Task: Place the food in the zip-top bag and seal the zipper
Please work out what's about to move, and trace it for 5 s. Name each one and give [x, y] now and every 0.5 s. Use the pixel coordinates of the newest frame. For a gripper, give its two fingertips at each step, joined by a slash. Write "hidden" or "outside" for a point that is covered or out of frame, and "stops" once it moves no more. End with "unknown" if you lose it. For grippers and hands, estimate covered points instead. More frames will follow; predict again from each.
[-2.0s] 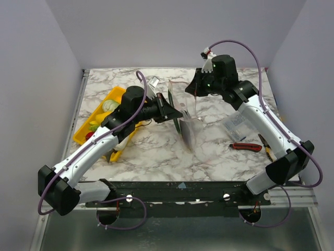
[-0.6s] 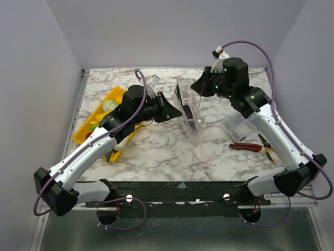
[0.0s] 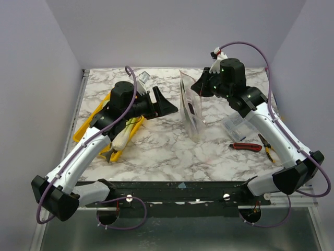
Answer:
purple eggplant: [194, 118] [193, 119] [193, 120] [193, 121] [193, 121] [193, 121] [192, 121] [185, 121] [190, 120] [193, 117] [190, 118]
long dark green vegetable: [185, 100] [185, 102] [186, 103] [186, 104] [186, 104] [186, 104] [185, 104] [180, 108] [186, 109] hidden hidden
yellow mango: hidden hidden hidden [108, 118] [108, 119] [110, 113] [145, 98] [184, 86] [190, 88] [192, 100] [193, 101]
robot's left gripper: [166, 111]/[178, 109] [128, 114]/[146, 111] [102, 126]/[115, 113] [104, 126]/[110, 113] [107, 126]/[112, 115] [106, 119]/[109, 109] [146, 103]/[150, 100] [186, 94]/[189, 93] [190, 98]/[197, 94] [188, 107]/[197, 104] [187, 108]/[198, 107]

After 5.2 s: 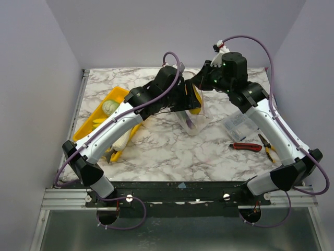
clear zip-top bag: [192, 106] [195, 102] [190, 103] [188, 102] [188, 103] [188, 102] [190, 102] [194, 102] [196, 104] [203, 102] [200, 108]
purple eggplant: [188, 118] [193, 113] [189, 116] [188, 116] [188, 117] [188, 117] [189, 117] [189, 117] [192, 117] [202, 110] [191, 117]
long dark green vegetable: hidden hidden [178, 96] [177, 97] [177, 98] [176, 98] [177, 98] [181, 100] [185, 101] [195, 102] [187, 102]
yellow mango: [194, 100] [194, 98] [189, 98] [189, 100] [189, 100] [190, 100] [191, 101] [193, 107] [196, 120] [206, 117] [201, 122]
robot's left gripper: [188, 106]/[199, 105] [186, 102]/[203, 99] [181, 105]/[197, 103] [172, 108]/[188, 107] [172, 104]/[176, 103] [182, 105]/[183, 105] [185, 104]/[187, 103] [187, 102]/[187, 102] [188, 104]/[188, 104] [182, 112]/[189, 110] [123, 123]/[142, 120]
robot's right gripper: [191, 80]/[191, 80] [190, 79]/[190, 79] [189, 79]/[190, 79] [188, 80]/[188, 80] [188, 80]/[188, 80] [187, 80]/[187, 80] [187, 80]/[187, 80] [197, 73]/[197, 73] [204, 78]/[204, 78] [206, 80]/[206, 80] [202, 85]/[202, 85]

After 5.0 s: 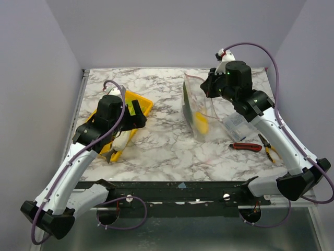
clear zip-top bag: [200, 108] [197, 108] [196, 107] [196, 107] [196, 107] [196, 107] [195, 107] [194, 107] [194, 107] [193, 105] [188, 105]
long dark green vegetable: [187, 102] [185, 102] [184, 101] [184, 101] [184, 101] [184, 101] [183, 102] [181, 105] [178, 108] [182, 103] hidden
yellow mango: [201, 122] [199, 122] [198, 122] [198, 122] [198, 122] [198, 122] [197, 123] [195, 123] [194, 123] [196, 120] [193, 123]
red tomato: hidden hidden [95, 140] [96, 140] [98, 141] [100, 136] [107, 124] [151, 111] [195, 98] [195, 101] [186, 99]
robot's left gripper: [127, 121]/[145, 119] [80, 146]/[96, 132] [83, 146]/[97, 133] [85, 139]/[99, 129] [90, 143]/[102, 134] [94, 141]/[104, 133] [98, 120]/[106, 111] [163, 89]/[169, 94] [194, 87]/[198, 96] [192, 90]/[199, 98] [180, 91]/[191, 93]
robot's right gripper: [202, 85]/[202, 85] [199, 85]/[199, 85] [198, 85]/[198, 85] [198, 85]/[198, 85] [198, 85]/[198, 85] [197, 86]/[197, 86] [196, 86]/[196, 86] [192, 85]/[192, 85] [191, 85]/[191, 85] [193, 84]/[193, 84] [189, 83]/[189, 83]

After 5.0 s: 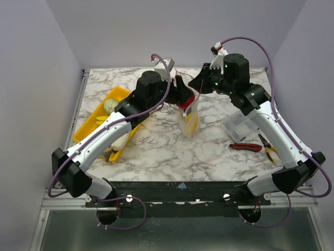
red tomato: [185, 99] [184, 103] [187, 122] [192, 123] stops
bunch of green grapes: hidden hidden hidden hidden [108, 131] [108, 131] [109, 130] [119, 114] [130, 96] [144, 80] [179, 94]
robot's left gripper: [181, 90]/[192, 92] [181, 94]/[194, 94] [172, 91]/[185, 93] [144, 101]/[160, 101] [99, 129]/[111, 115] [102, 143]/[105, 126] [108, 136]/[107, 123] [108, 132]/[108, 131] [97, 114]/[97, 113] [141, 81]/[141, 81] [182, 92]/[182, 93]

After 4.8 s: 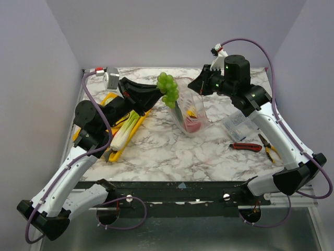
yellow mango: [193, 119] [193, 119] [193, 119] [194, 122] [195, 126] stops
red tomato: [193, 124] [192, 125] [193, 125] [189, 126] [185, 128] stops
bunch of green grapes: [168, 89] [191, 99] [188, 93] [187, 102] [186, 112] [186, 117] [187, 115] stops
yellow bananas: [112, 121] [111, 120] [111, 120] hidden hidden hidden hidden [112, 121] [112, 121] [113, 120] [112, 114]
robot's left gripper: [165, 86]/[165, 87] [189, 90]/[190, 91] [184, 84]/[185, 84] [180, 84]/[181, 84] [180, 97]/[181, 97] [175, 97]/[186, 96] [154, 89]/[165, 90] [117, 104]/[131, 99] [118, 115]/[130, 110] [122, 113]/[127, 111] [121, 111]/[122, 111]

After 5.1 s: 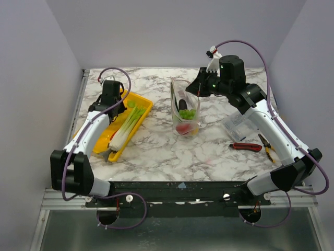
yellow bananas: [112, 112] [133, 95] [166, 102] [184, 109] [182, 109] [183, 105] [183, 101] [183, 105] [184, 108] stops
pale green cabbage: hidden hidden [104, 117] [113, 112] hidden [112, 114] stops
robot's left gripper: [120, 108]/[120, 108] [142, 98]/[142, 98] [159, 120]/[159, 120] [172, 115]/[172, 116] [173, 105]/[173, 105] [175, 98]/[175, 98] [177, 96]/[177, 96] [172, 98]/[177, 93] [167, 97]/[176, 95] [169, 109]/[176, 109] [175, 109]/[175, 109]

